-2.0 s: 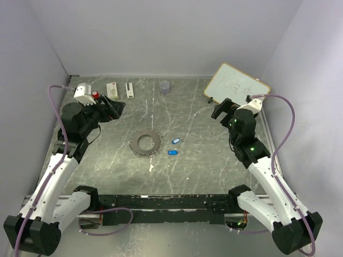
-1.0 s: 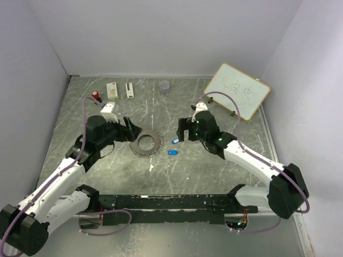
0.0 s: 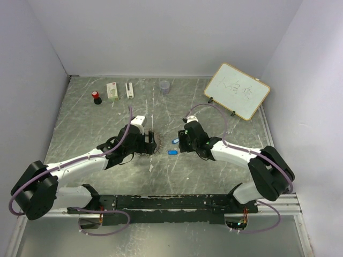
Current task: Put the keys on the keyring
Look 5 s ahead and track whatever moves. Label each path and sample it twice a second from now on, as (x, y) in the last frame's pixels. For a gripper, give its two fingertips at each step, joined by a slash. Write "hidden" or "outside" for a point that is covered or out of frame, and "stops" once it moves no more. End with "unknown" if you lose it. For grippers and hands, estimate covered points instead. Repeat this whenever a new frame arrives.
robot's right gripper: (179, 146)/(187, 144) (176, 149)/(182, 147) (174, 150)/(180, 148) (175, 150)/(178, 149) (176, 150)/(177, 150) (171, 151)/(180, 147) (170, 151)/(178, 147) (170, 151)/(173, 149) (175, 147)/(177, 146) (183, 147)/(191, 146) (174, 148)/(182, 149)

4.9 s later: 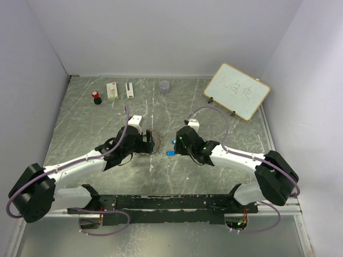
solid blue key tag: (171, 153) (171, 153) (171, 153) (171, 153) (171, 153) (171, 153) (175, 150) (181, 140) (180, 142) (180, 143) (181, 146)
robot's left gripper: (138, 140)/(153, 143) (137, 139)/(153, 142) (137, 139)/(153, 142) (137, 139)/(152, 142) (137, 139)/(152, 142) (136, 139)/(152, 142) (136, 139)/(152, 142) (137, 138)/(153, 141) (136, 133)/(152, 136) (134, 134)/(150, 136) (136, 143)/(152, 146)
robot's right gripper: (175, 147)/(182, 147) (172, 150)/(178, 151) (173, 151)/(178, 152) (176, 152)/(180, 153) (176, 150)/(180, 151) (177, 151)/(179, 151) (179, 147)/(180, 147) (184, 133)/(184, 133) (182, 136)/(183, 136) (181, 138)/(182, 138) (182, 141)/(183, 141)

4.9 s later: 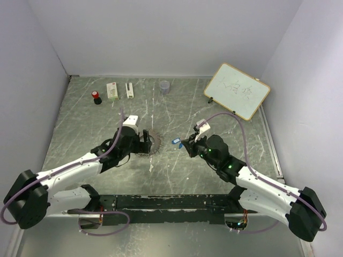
metal disc with keyrings: (146, 143) (146, 143) (146, 143) (146, 143) (146, 143) (146, 143) (146, 143) hidden hidden (159, 136) (162, 136)
solid blue key tag: (181, 146) (182, 147) (183, 147) (183, 148) (183, 148) (183, 148) (183, 148) (183, 148) (178, 148) (172, 147) (169, 144)
robot's left gripper: (135, 140)/(151, 143) (143, 144)/(158, 147) (149, 145)/(157, 146) (151, 147)/(158, 148) (154, 149)/(160, 150) (153, 150)/(158, 152) (156, 150)/(156, 150) (156, 142)/(156, 142) (159, 136)/(159, 136) (160, 136)/(160, 136) (162, 137)/(162, 137)
robot's right gripper: (182, 141)/(183, 140) (183, 143)/(184, 143) (183, 143)/(184, 143) (184, 144)/(185, 144) (184, 144)/(185, 143) (184, 144)/(185, 143) (184, 144)/(185, 143) (184, 144)/(185, 143) (179, 144)/(180, 143) (172, 143)/(173, 143) (168, 140)/(169, 140)

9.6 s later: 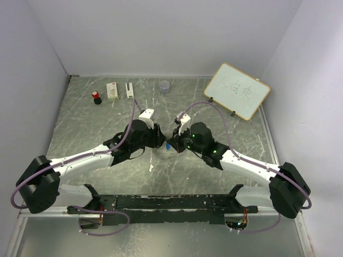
metal disc with keyrings: (165, 139) (167, 140) (170, 141) (169, 143) (166, 142) (164, 142) (166, 143) (168, 143) (166, 143) (168, 142) (172, 142)
solid blue key tag: (168, 146) (170, 141) (172, 135) (173, 132) (172, 132) (171, 133) (171, 133) (172, 133) (172, 134) (174, 134) (175, 133)
robot's left gripper: (160, 136)/(166, 138) (154, 137)/(161, 139) (153, 132)/(160, 134) (152, 131)/(160, 135) (153, 127)/(161, 133) (157, 128)/(164, 135) (160, 125)/(167, 132) (163, 126)/(169, 131) (168, 128)/(168, 129) (172, 129)/(172, 129) (176, 131)/(176, 131)
robot's right gripper: (167, 141)/(167, 140) (168, 133)/(168, 133) (169, 126)/(169, 125) stops

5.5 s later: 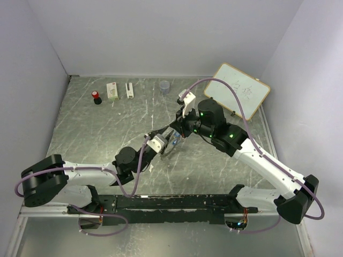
metal disc with keyrings: (171, 143) (166, 146) (160, 148) (160, 148) (159, 148) (159, 148) (159, 148) (159, 148) (160, 146) (161, 144) (157, 140)
solid blue key tag: (176, 134) (159, 144) (142, 154) (142, 153) (142, 153) (142, 153) (142, 153) (142, 152) hidden hidden hidden
robot's left gripper: (170, 126)/(174, 130) (160, 124)/(165, 128) (135, 123)/(151, 126) (123, 131)/(140, 130) (119, 135)/(135, 132) (118, 136)/(134, 132) (117, 138)/(133, 134) (116, 138)/(132, 134) (117, 139)/(133, 135) stops
robot's right gripper: (170, 125)/(170, 124) (170, 123)/(171, 123) (165, 138)/(169, 134) (150, 147)/(154, 144) (144, 145)/(149, 141) (143, 147)/(148, 143) (143, 149)/(148, 145) (145, 148)/(145, 148) (146, 142)/(146, 142) (149, 137)/(149, 137) (154, 130)/(155, 129)

